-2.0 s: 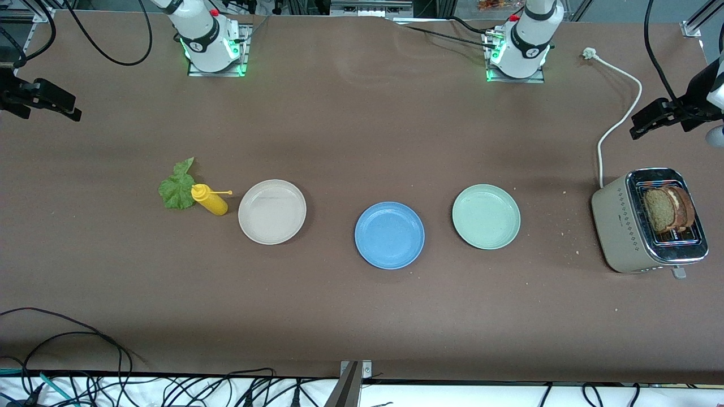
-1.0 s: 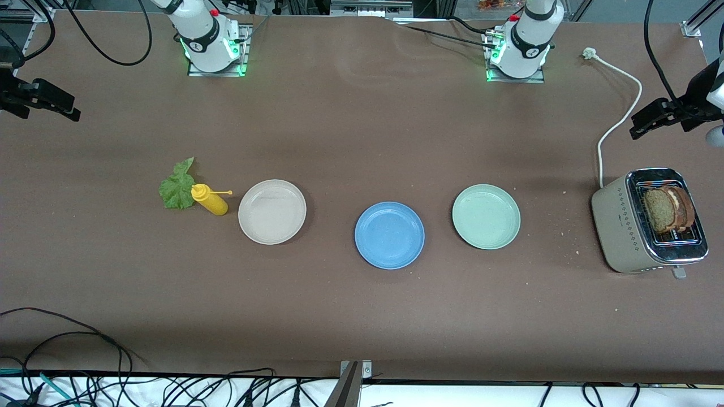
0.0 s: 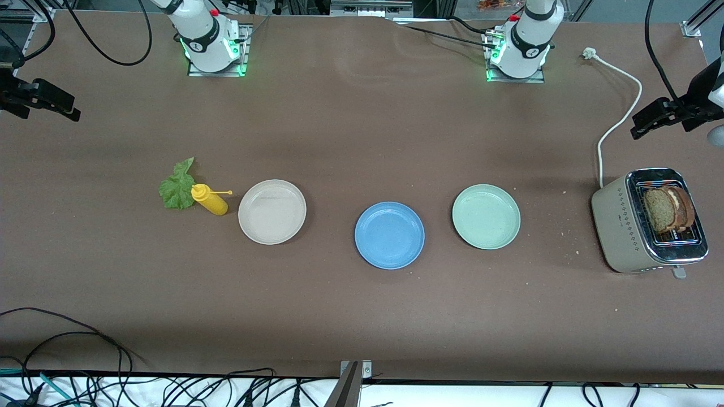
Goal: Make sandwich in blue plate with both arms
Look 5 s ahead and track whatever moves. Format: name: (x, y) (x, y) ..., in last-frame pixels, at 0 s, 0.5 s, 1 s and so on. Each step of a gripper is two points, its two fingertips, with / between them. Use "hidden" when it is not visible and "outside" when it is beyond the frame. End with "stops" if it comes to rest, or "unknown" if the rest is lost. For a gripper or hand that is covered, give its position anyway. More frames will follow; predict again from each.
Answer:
robot's left gripper: (635, 134)/(683, 127) (635, 134)/(683, 127) (635, 134)/(683, 127) (635, 134)/(683, 127) (635, 134)/(683, 127) (636, 134)/(684, 127) (636, 134)/(683, 126) (632, 130)/(678, 124) (626, 141)/(671, 134) (643, 178)/(685, 172) (646, 203)/(687, 198)

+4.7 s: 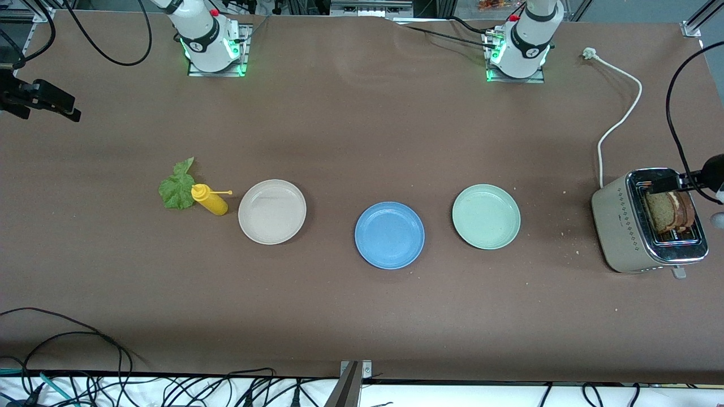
slice of bread: (656, 211) (656, 211) (656, 211) (656, 211) (655, 211) (654, 211) (666, 198) (678, 187) (663, 187) (579, 199) (494, 205)
robot's left gripper: (651, 189)/(693, 184) (643, 208)/(683, 203) (643, 212)/(683, 207) (648, 212)/(687, 207) (644, 213)/(680, 208) (661, 211)/(668, 211) (679, 202)/(685, 202) (706, 174)/(710, 173) (691, 176)/(695, 177) (593, 192)/(596, 193) (494, 202)/(497, 203)

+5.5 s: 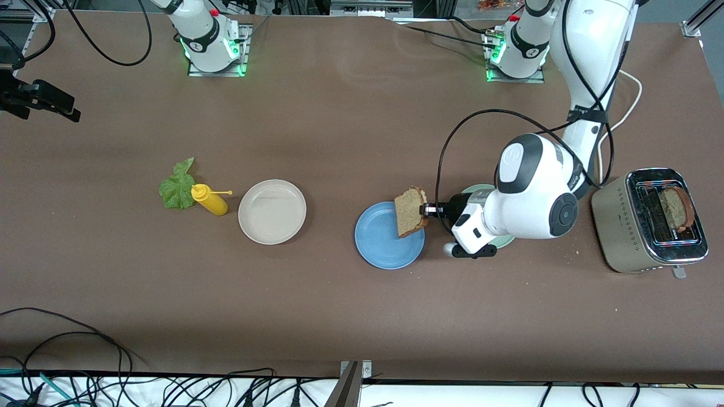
slice of bread: (411, 211) (383, 221) (377, 223) (381, 228) (381, 231) (387, 233) (394, 235) stops
robot's left gripper: (421, 209)/(423, 209) (392, 217)/(394, 217) (386, 221)/(389, 221) (390, 225)/(393, 225) (389, 228)/(391, 228) (397, 235)/(407, 236) (415, 248)/(441, 249) (462, 259)/(493, 263) (558, 225)/(591, 226) (615, 175)/(659, 176) (639, 141)/(687, 141)
robot's right gripper: (29, 115)/(76, 118) (29, 115)/(76, 118) (29, 115)/(76, 118) (29, 115)/(76, 118) (29, 115)/(76, 118) (29, 115)/(76, 118) (31, 116)/(78, 119) (47, 127)/(91, 130) (85, 156)/(124, 152) (126, 176)/(158, 174) (148, 185)/(177, 183)

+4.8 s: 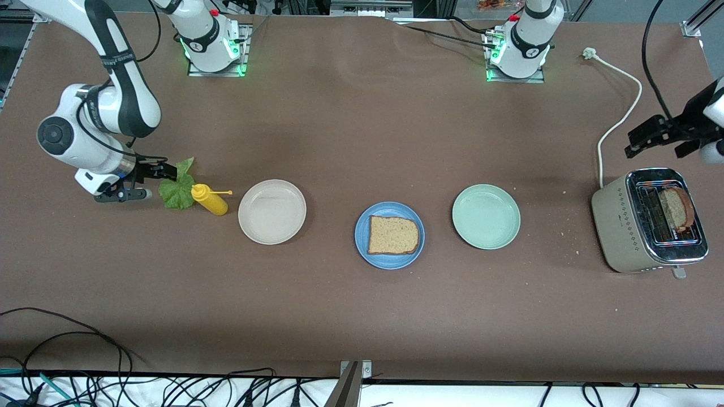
green lettuce leaf: (178, 187) (179, 187) (183, 185) (179, 185) (149, 171) (187, 160) (245, 164) (310, 188) (357, 211) (384, 222) (392, 233)
robot's left gripper: (629, 154)/(675, 153) (641, 138)/(690, 138) stops
robot's right gripper: (141, 181)/(172, 178) (158, 191)/(186, 189) (171, 195)/(179, 194) (167, 196)/(171, 195) (138, 184)/(142, 184) (146, 177)/(151, 176) (232, 174)/(237, 172) (310, 201)/(312, 200) (349, 225)/(351, 224) (374, 232)/(377, 230) (378, 242)/(388, 235)

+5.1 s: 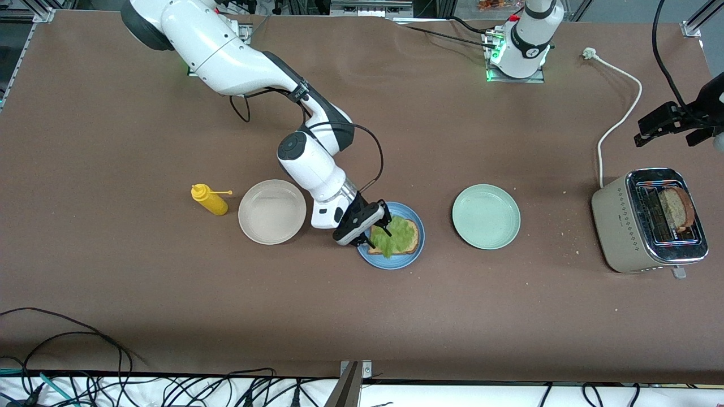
robot's right gripper: (374, 248)/(389, 236) (357, 255)/(383, 234) (288, 224)/(319, 202) (174, 179)/(214, 164) (99, 154)/(138, 147) (102, 127)/(143, 122) (87, 125)/(128, 122) stops

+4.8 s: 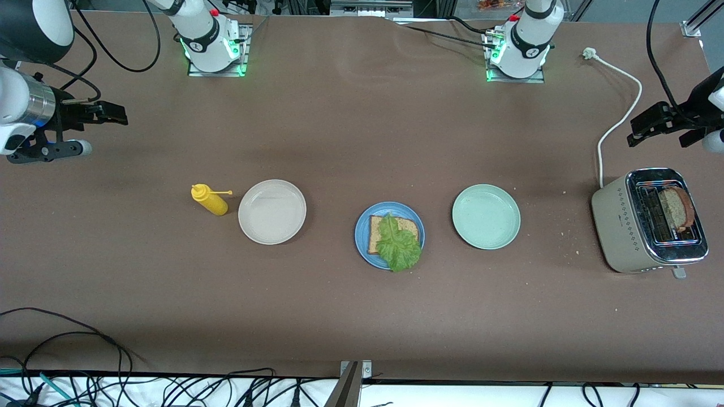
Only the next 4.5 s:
robot's right gripper: (83, 126)/(124, 121) (84, 125)/(124, 120) (85, 124)/(125, 119) (85, 124)/(125, 119) (85, 124)/(125, 119) (99, 152)/(134, 140) (129, 182)/(146, 162) (166, 203)/(169, 175) (192, 216)/(192, 186) (207, 210)/(204, 181)

